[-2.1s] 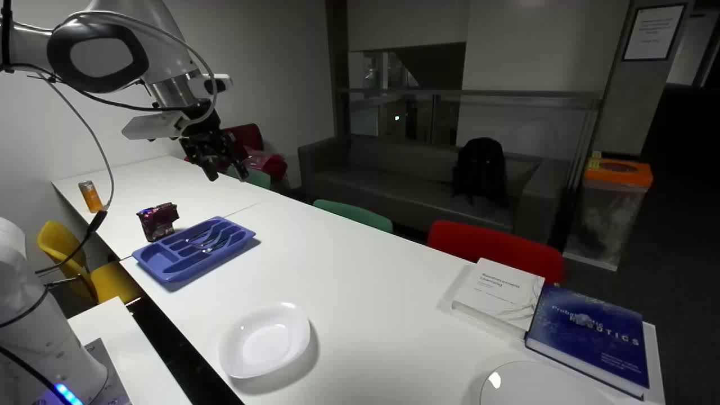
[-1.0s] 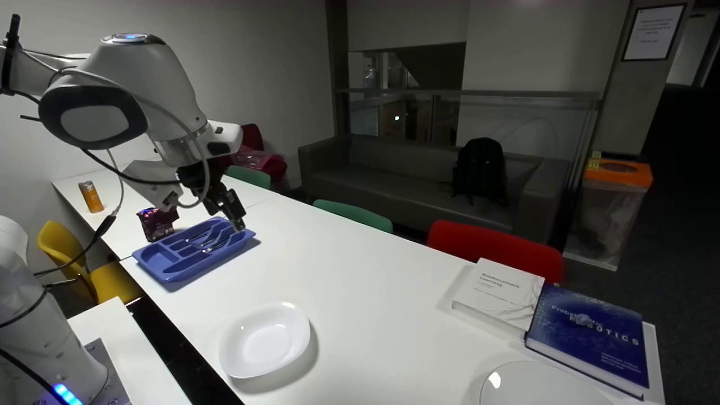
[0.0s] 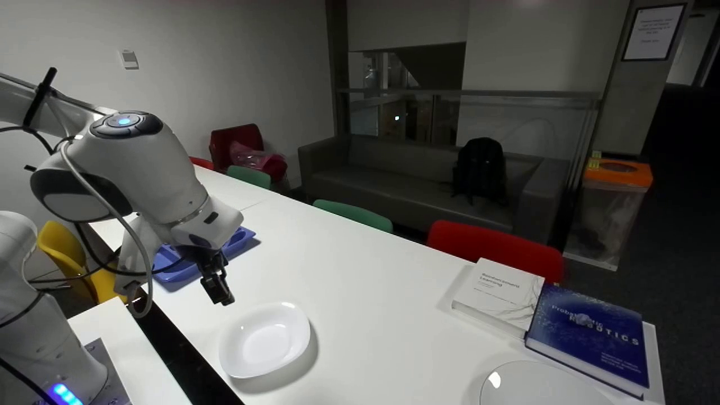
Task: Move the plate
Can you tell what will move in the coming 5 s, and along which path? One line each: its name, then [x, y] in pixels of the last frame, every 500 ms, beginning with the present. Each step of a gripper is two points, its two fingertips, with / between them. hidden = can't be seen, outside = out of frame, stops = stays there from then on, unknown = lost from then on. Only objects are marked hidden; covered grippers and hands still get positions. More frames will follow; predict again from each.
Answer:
gripper: [231, 302]/[225, 268] [230, 306]/[226, 271] [236, 307]/[237, 268] [253, 330]/[259, 288] [266, 343]/[269, 301] [280, 351]/[281, 308] [289, 360]/[290, 317] [298, 370]/[295, 328] [304, 374]/[296, 332] [302, 367]/[292, 326] [302, 367]/[292, 326]

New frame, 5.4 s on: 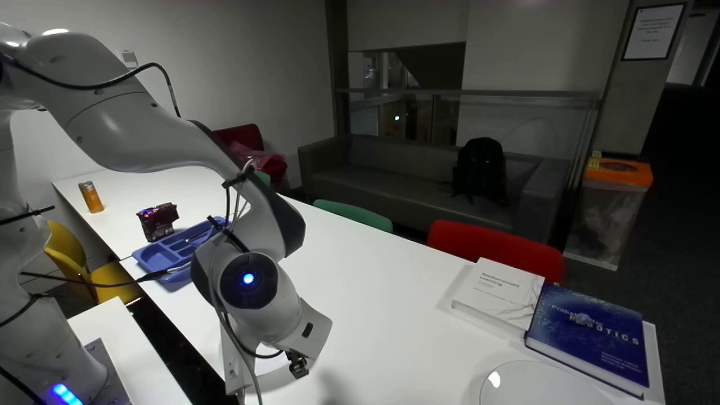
gripper: [302, 367]/[292, 326] [302, 367]/[292, 326] [302, 367]/[292, 327] [304, 372]/[293, 332] [313, 365]/[299, 328] [314, 367]/[295, 333] [314, 366]/[290, 338] [313, 364]/[286, 341] [309, 359]/[281, 338] [304, 363]/[274, 343] [301, 364]/[269, 346]

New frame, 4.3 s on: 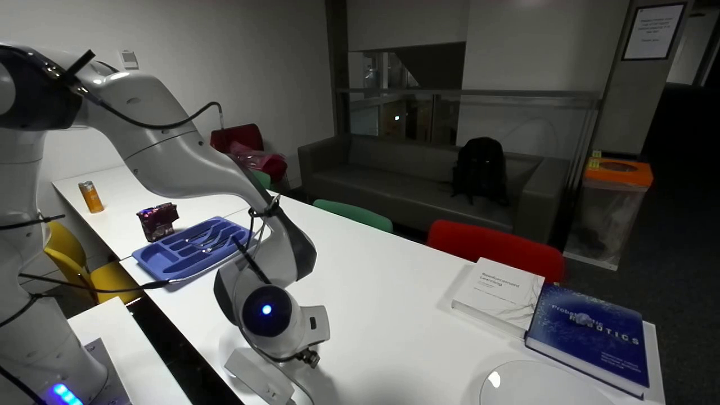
white deep plate: [266, 340] [265, 340] [264, 341] [252, 343] [237, 344] [228, 334] [239, 323] [273, 320] [292, 318] [296, 320] [299, 323]
gripper: [307, 360]/[278, 339] [302, 365]/[272, 346] [296, 361]/[271, 347] [285, 355]/[277, 351] [274, 350]/[271, 347] [260, 347]/[257, 344] [267, 340]/[265, 336] [290, 332]/[289, 328] [309, 336]/[308, 332] [310, 341]/[309, 337] [310, 347]/[309, 343]

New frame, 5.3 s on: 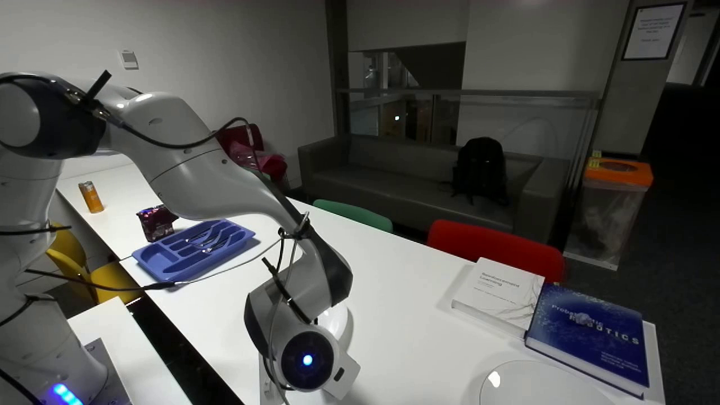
white deep plate: [304, 325] [312, 318] [324, 293] [331, 275] [332, 268] [330, 268] [329, 273] [326, 274] [323, 268] [319, 267] [315, 267]
gripper: [315, 351]/[315, 347] [326, 347]/[325, 343] [340, 321]/[340, 316] [347, 299]/[346, 295] [345, 287]/[343, 284] [341, 288]/[340, 285] [339, 291]/[337, 288] [334, 287]/[332, 284] [335, 274]/[334, 271] stops

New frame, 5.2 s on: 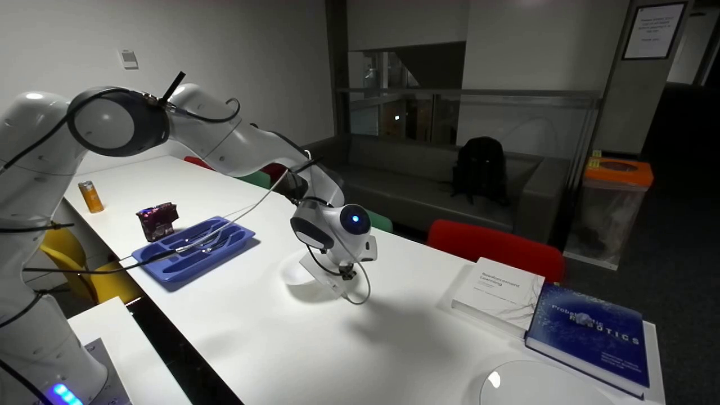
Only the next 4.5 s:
gripper: [335, 274]/[333, 272] [330, 279]/[328, 276] [330, 279]/[328, 277] [332, 281]/[330, 279] [334, 283]/[332, 281] [335, 285]/[333, 283] [338, 285]/[333, 280] [347, 288]/[330, 273] [362, 300]/[340, 279] [365, 312]/[344, 289]

